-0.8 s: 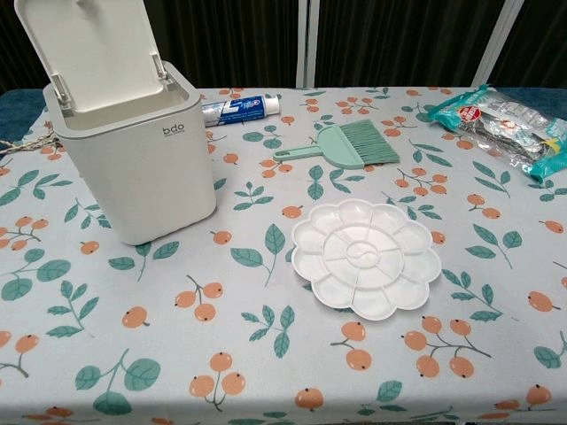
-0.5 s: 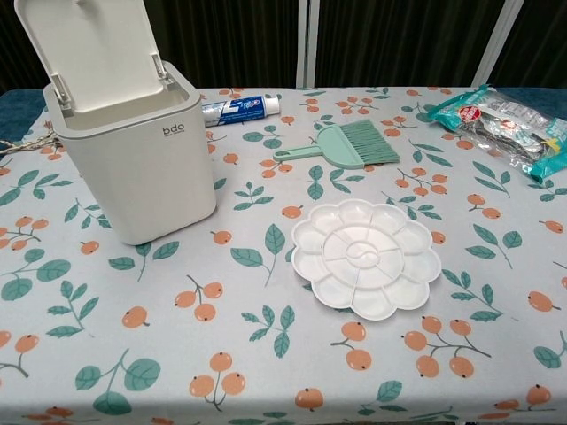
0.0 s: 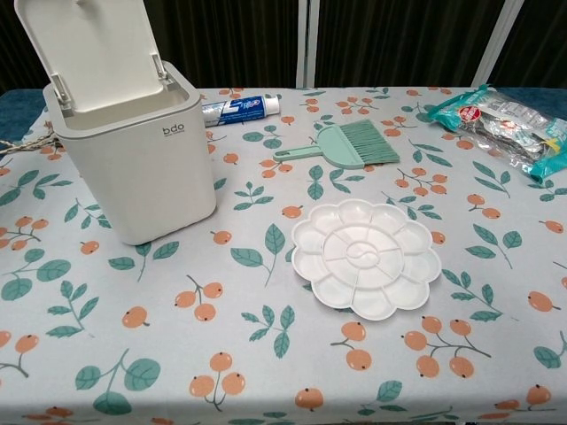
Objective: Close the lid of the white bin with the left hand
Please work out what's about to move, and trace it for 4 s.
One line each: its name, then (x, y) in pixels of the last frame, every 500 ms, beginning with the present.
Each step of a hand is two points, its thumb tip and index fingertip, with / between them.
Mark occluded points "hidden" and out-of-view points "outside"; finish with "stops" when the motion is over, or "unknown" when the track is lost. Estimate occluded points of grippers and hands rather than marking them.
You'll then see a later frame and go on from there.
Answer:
white bin lid: (97, 47) (97, 47) (97, 47) (99, 46) (105, 56) (114, 75) (121, 91) stops
black five-fingered robot hand: outside outside outside outside outside outside (117, 115)/(168, 53) (128, 143)/(178, 72) (121, 116)/(168, 42)

